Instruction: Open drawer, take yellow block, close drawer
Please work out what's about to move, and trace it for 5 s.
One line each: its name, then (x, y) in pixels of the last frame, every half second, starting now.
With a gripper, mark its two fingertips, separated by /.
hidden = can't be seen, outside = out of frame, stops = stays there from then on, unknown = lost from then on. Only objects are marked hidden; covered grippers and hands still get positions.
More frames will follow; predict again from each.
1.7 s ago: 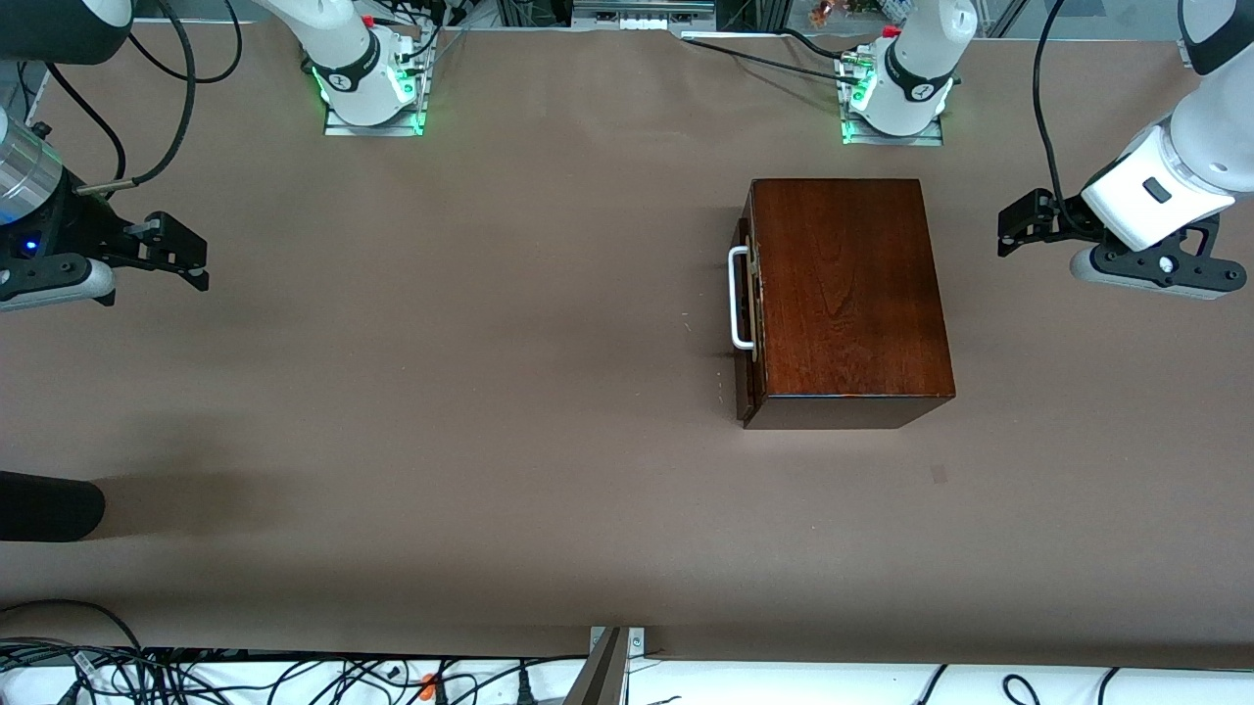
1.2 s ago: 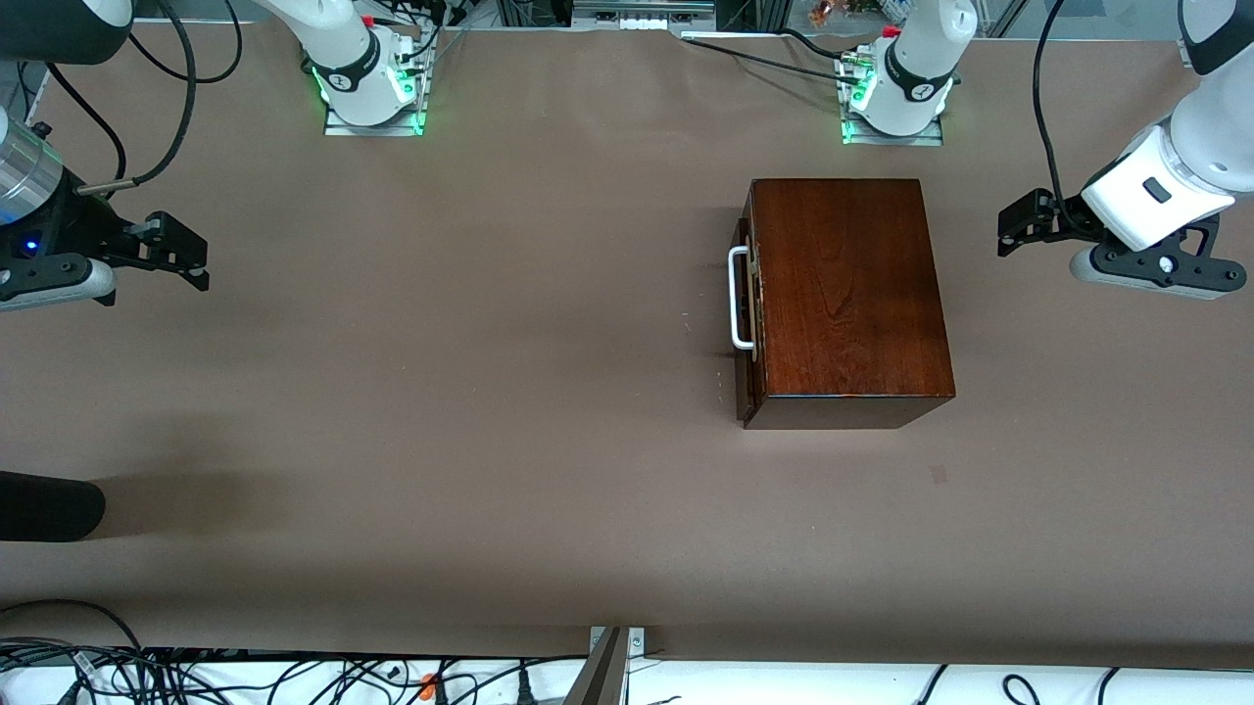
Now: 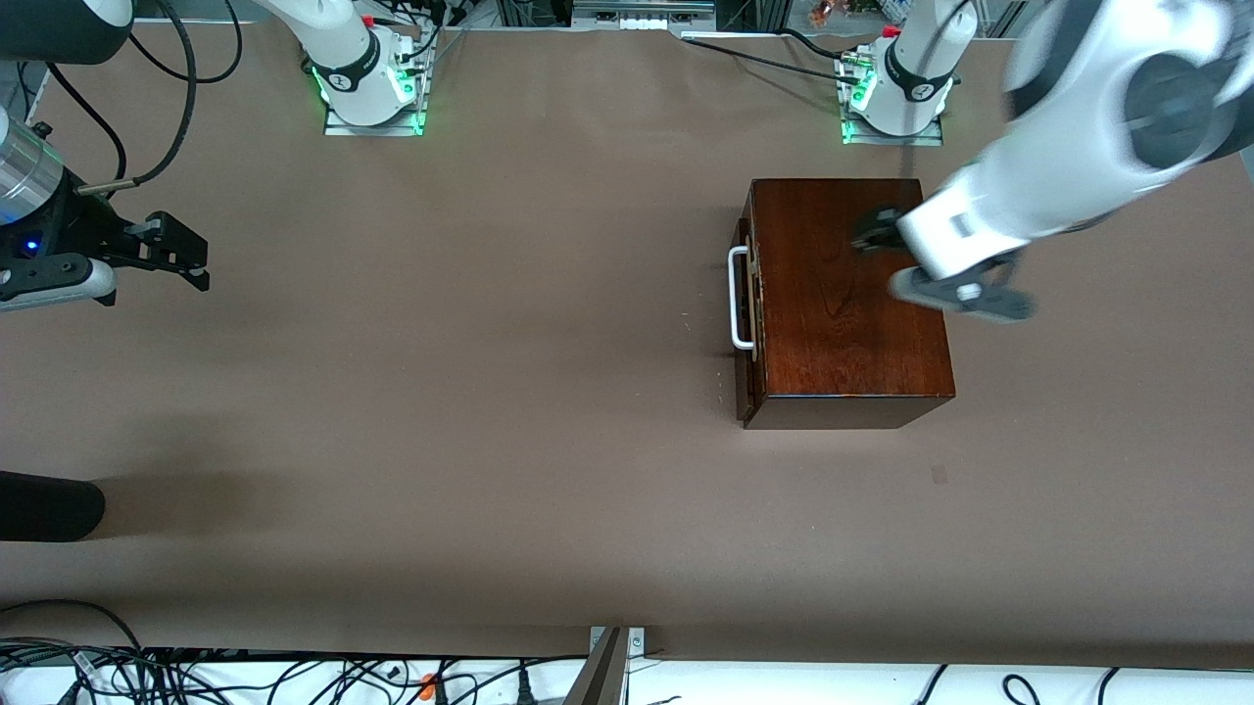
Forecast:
wooden drawer with white handle: (831, 300) (831, 300) (831, 300) (831, 300) (831, 300) (829, 300) (823, 300) (803, 300) (772, 300) stops
robot's left gripper: (857, 250)/(925, 268) (724, 284)/(788, 296) (687, 286)/(746, 294) (684, 290)/(741, 294) (687, 293)/(743, 296) (678, 292)/(733, 294) (668, 295)/(723, 297) (639, 298)/(694, 299) (616, 299)/(671, 299) (610, 299)/(665, 300) (606, 299)/(664, 300)

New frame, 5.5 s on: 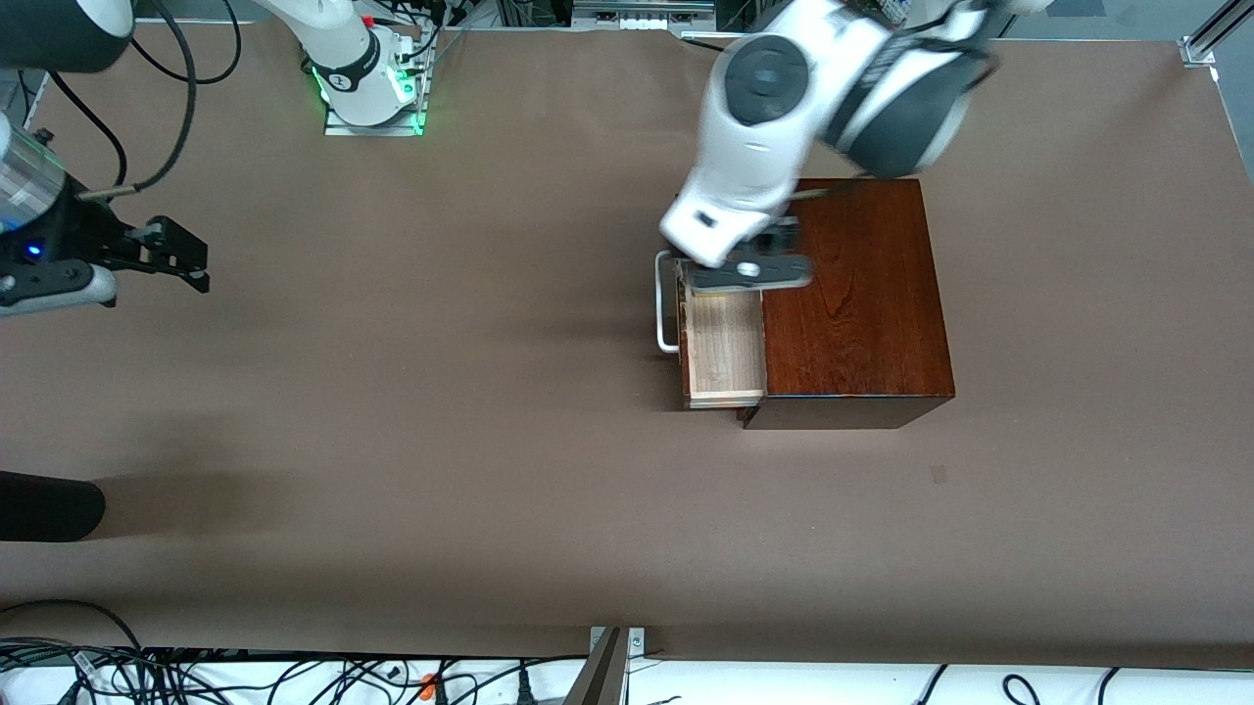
yellow block: hidden hidden (709, 274) (709, 274) (709, 274) (709, 274) (709, 276) (708, 280) (673, 282) (588, 283) (477, 297)
robot's left gripper: (691, 263)/(758, 258) (908, 297)/(982, 293) (1004, 263)/(1083, 270) (1015, 253)/(1094, 259) (1014, 252)/(1093, 258) (1013, 251)/(1092, 259) (1008, 249)/(1087, 258) (1009, 249)/(1087, 258) (1008, 248)/(1087, 258) (1009, 247)/(1089, 256) (997, 243)/(1076, 254)
robot's right gripper: (119, 299)/(203, 286) (245, 298)/(318, 272) (471, 263)/(521, 216) (643, 254)/(665, 202) (699, 258)/(705, 206) (712, 284)/(711, 234) (714, 287)/(712, 238) (714, 296)/(713, 254) (713, 293)/(713, 264) (673, 240)/(680, 204) (453, 311)/(480, 273)

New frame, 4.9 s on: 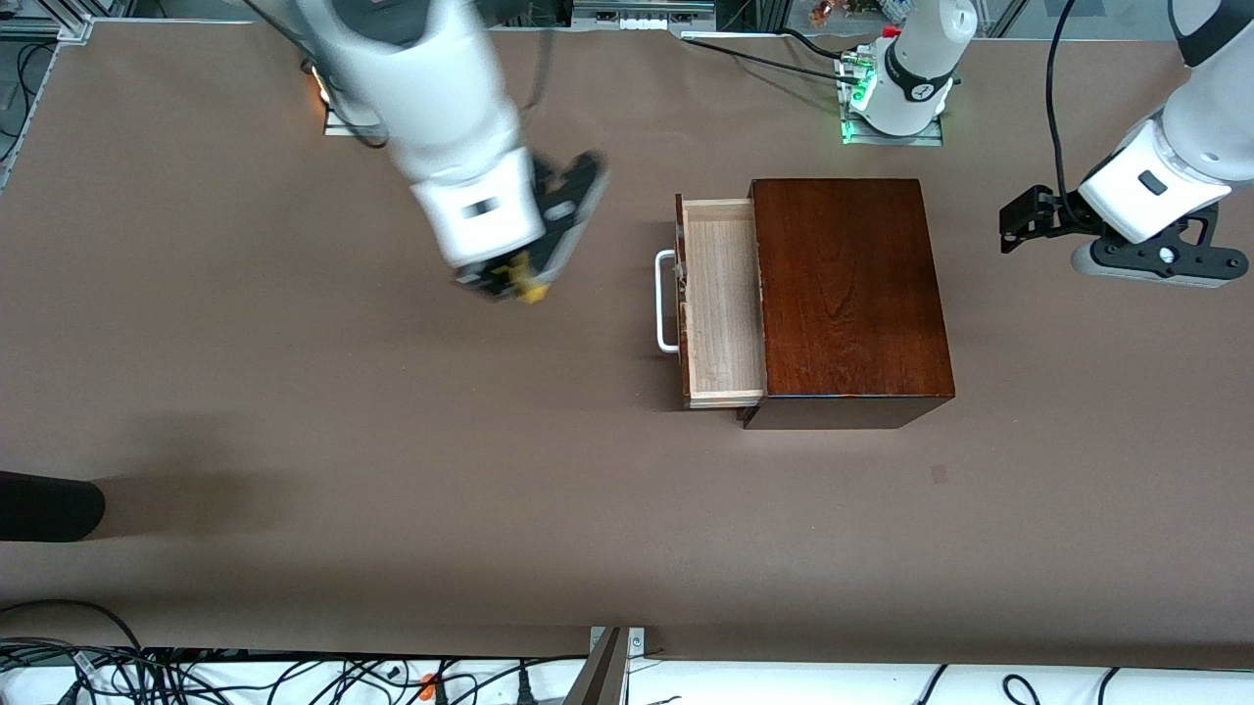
wooden drawer with white handle: (760, 300) (760, 300) (760, 300) (760, 300) (760, 300) (760, 300) (762, 300) (785, 300) (813, 300) (827, 300) (831, 300)
yellow block: (525, 284) (361, 331) (341, 359) (362, 367) (386, 377) stops
robot's left gripper: (1007, 246)/(1086, 256) (918, 216)/(991, 238) (745, 212)/(802, 252) (662, 250)/(694, 303) (633, 263)/(642, 320) (644, 270)/(638, 324) (648, 273)/(638, 324) (677, 271)/(668, 324) (707, 278)/(701, 333) (718, 278)/(713, 333) (728, 279)/(724, 335)
robot's right gripper: (517, 289)/(538, 251) (329, 344)/(364, 310) (315, 364)/(349, 345) (340, 368)/(372, 359) (375, 382)/(405, 378) (372, 388)/(413, 383) (318, 364)/(377, 356) (214, 290)/(284, 273) (177, 236)/(250, 218) (153, 229)/(230, 213) (128, 237)/(207, 224)

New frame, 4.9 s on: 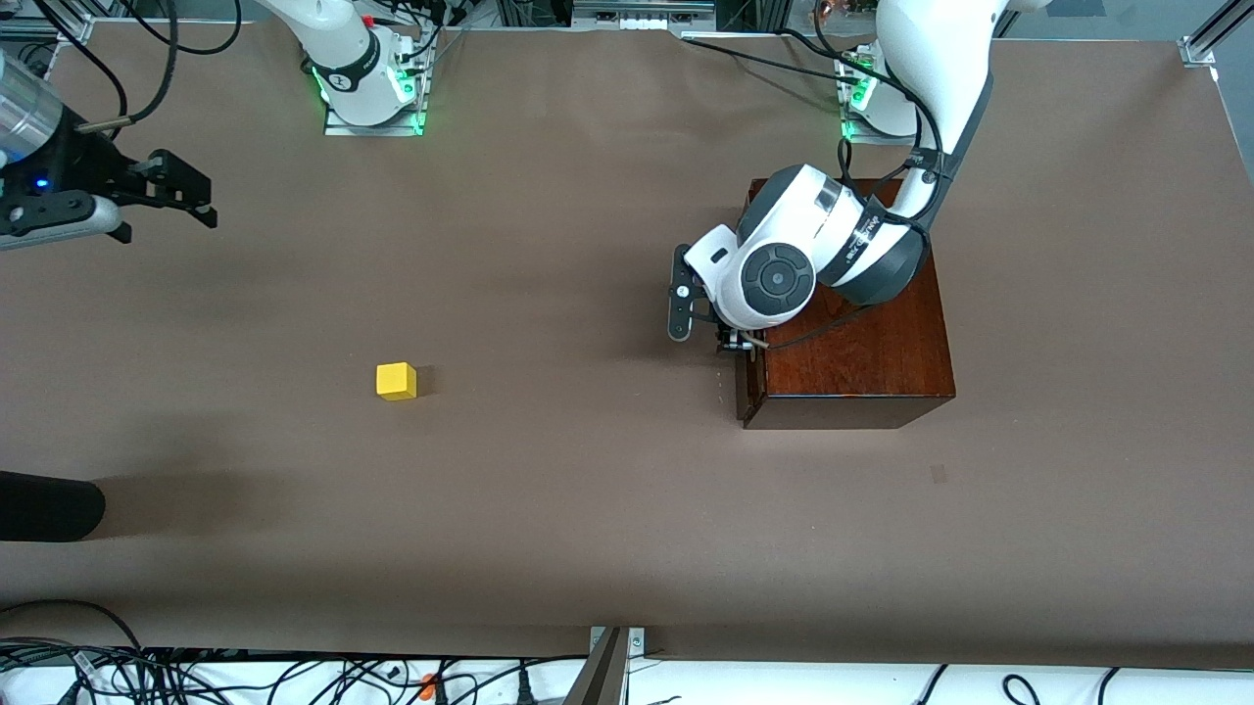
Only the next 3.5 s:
robot's left gripper: (728, 279)/(723, 335) (727, 269)/(731, 328) (776, 228)/(815, 285) (929, 248)/(996, 289) (1001, 259)/(1082, 270) (1018, 265)/(1096, 269) stops

